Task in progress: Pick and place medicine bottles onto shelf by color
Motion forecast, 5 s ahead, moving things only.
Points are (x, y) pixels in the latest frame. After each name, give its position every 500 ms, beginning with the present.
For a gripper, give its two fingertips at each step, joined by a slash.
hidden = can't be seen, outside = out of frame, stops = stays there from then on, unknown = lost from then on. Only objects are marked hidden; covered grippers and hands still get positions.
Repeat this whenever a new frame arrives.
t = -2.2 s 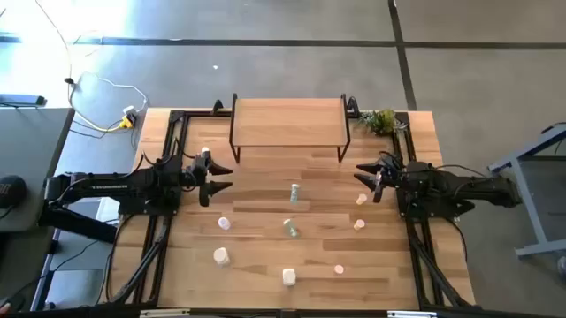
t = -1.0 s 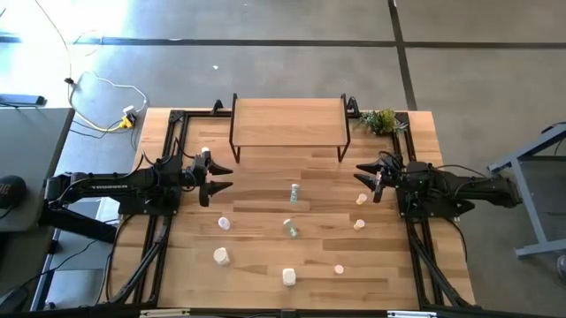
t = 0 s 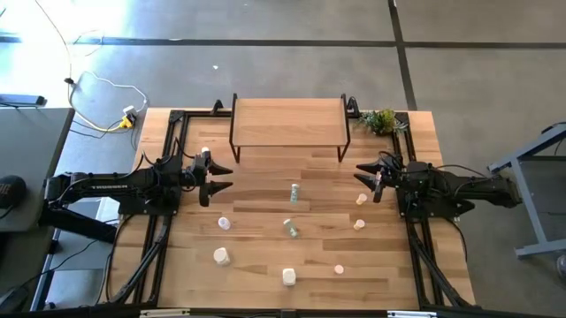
robot's right gripper: (353, 174)/(356, 166) (353, 174)/(356, 166) (353, 173)/(356, 165) (354, 168)/(356, 164) (359, 159)/(360, 154) (365, 163)/(365, 158) (362, 184)/(366, 182) (362, 193)/(369, 192) (361, 195)/(369, 195) stops

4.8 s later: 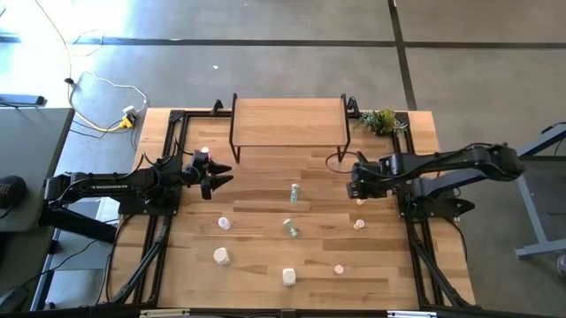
yellow bottle with white cap: (361, 200) (362, 200) (356, 201) (333, 164) (336, 113) hidden hidden hidden hidden hidden (339, 131)
robot's right gripper: (359, 197)/(367, 196) (360, 199)/(367, 198) (354, 199)/(359, 199) (334, 161)/(339, 161) (338, 115)/(343, 113) (339, 125)/(344, 122) (335, 136)/(340, 132) (335, 137)/(339, 133) (335, 136)/(340, 132) (337, 132)/(343, 126) (334, 126)/(341, 120)

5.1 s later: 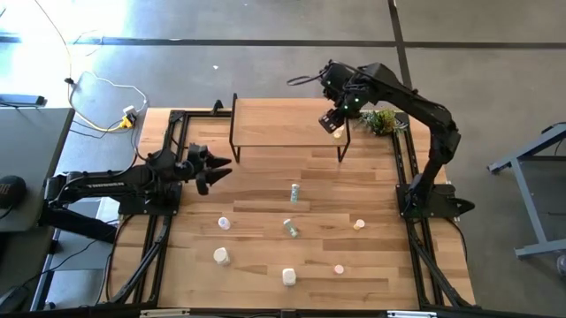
pale purple bottle with white cap: (225, 223) (225, 223) (225, 223) (225, 223) (225, 223) (225, 223) (225, 223) hidden hidden hidden (255, 148)
robot's left gripper: (232, 162)/(232, 170) (229, 160)/(226, 171) (236, 178)/(231, 191) (232, 193)/(227, 207) (221, 202)/(217, 217) (224, 211)/(218, 225) (226, 214)/(219, 228) (227, 216)/(222, 229) (227, 221)/(224, 228) (238, 202)/(236, 210) (255, 139)/(256, 147)
robot's right gripper: (332, 122)/(339, 116) (336, 104)/(344, 98) (340, 96)/(348, 90) stops

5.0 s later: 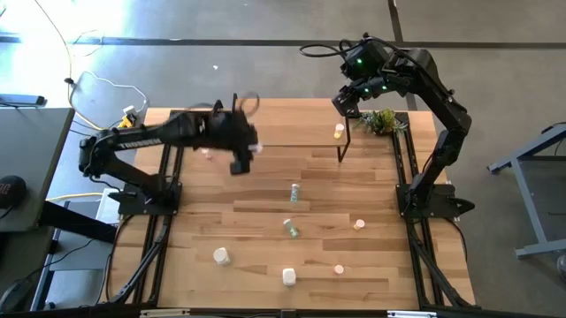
pale purple bottle with white cap: (255, 148) (252, 106) (248, 113) stops
robot's left gripper: (255, 139)/(256, 147) (250, 102)/(252, 110) (247, 108)/(248, 116) (248, 113)/(249, 120) (248, 111)/(250, 122) (244, 105)/(247, 117) (237, 100)/(240, 113) (231, 116)/(233, 129) (230, 127)/(233, 139) stops
robot's right gripper: (340, 97)/(348, 90) (338, 97)/(347, 93) (334, 103)/(343, 100) (325, 123)/(334, 119) (318, 141)/(327, 137) (305, 158)/(314, 153) (298, 167)/(306, 162) (311, 179)/(319, 174) (295, 189)/(304, 185) (291, 193)/(302, 191) (289, 187)/(300, 187)

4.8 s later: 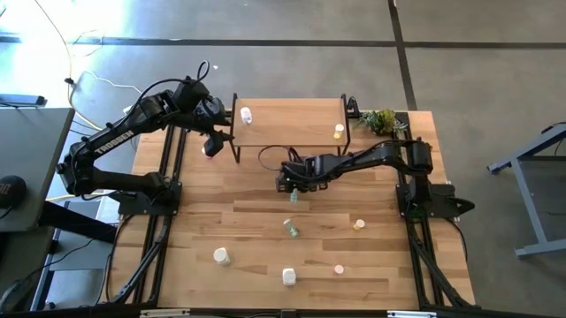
green bottle with white cap: (294, 193) (294, 193) (298, 194) (288, 192) (266, 159) (260, 128) (258, 129) stops
robot's left gripper: (231, 126)/(234, 138) (231, 126)/(234, 138) (231, 126)/(234, 138) (231, 126)/(234, 138) (231, 125)/(234, 138) (231, 125)/(234, 138) (231, 125)/(234, 137) (231, 125)/(234, 137) (231, 125)/(234, 137) (231, 125)/(234, 137) (215, 125)/(221, 136)
robot's right gripper: (288, 188)/(299, 188) (290, 190)/(300, 190) (294, 192)/(298, 192) (282, 191)/(286, 190) (261, 157)/(264, 155) (253, 123)/(256, 119) (246, 132)/(248, 128) (248, 134)/(251, 130) (250, 133)/(253, 129) (249, 132)/(255, 124) (251, 126)/(257, 117)

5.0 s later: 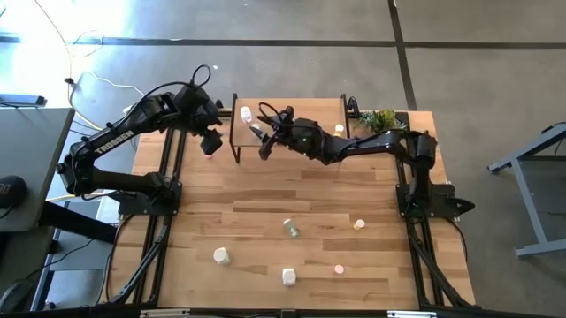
pink bottle with white cap: (207, 154) hidden hidden hidden hidden hidden hidden hidden hidden (218, 90) (240, 87)
robot's left gripper: (215, 125)/(221, 136) (202, 143)/(210, 151) (201, 148)/(211, 155) (197, 150)/(209, 153) (198, 148)/(210, 150) (200, 152)/(212, 153) (203, 151)/(209, 153) (205, 153)/(211, 155) (201, 124)/(207, 126) (214, 83)/(220, 86) (243, 89)/(248, 93)
robot's right gripper: (251, 126)/(257, 117) (267, 111)/(274, 101) (283, 104)/(290, 93) (284, 110)/(290, 99) (284, 110)/(290, 99) (284, 110)/(290, 99) (284, 110)/(290, 99) (285, 108)/(292, 98) (286, 107)/(294, 97) (293, 100)/(301, 91) (296, 101)/(305, 92)

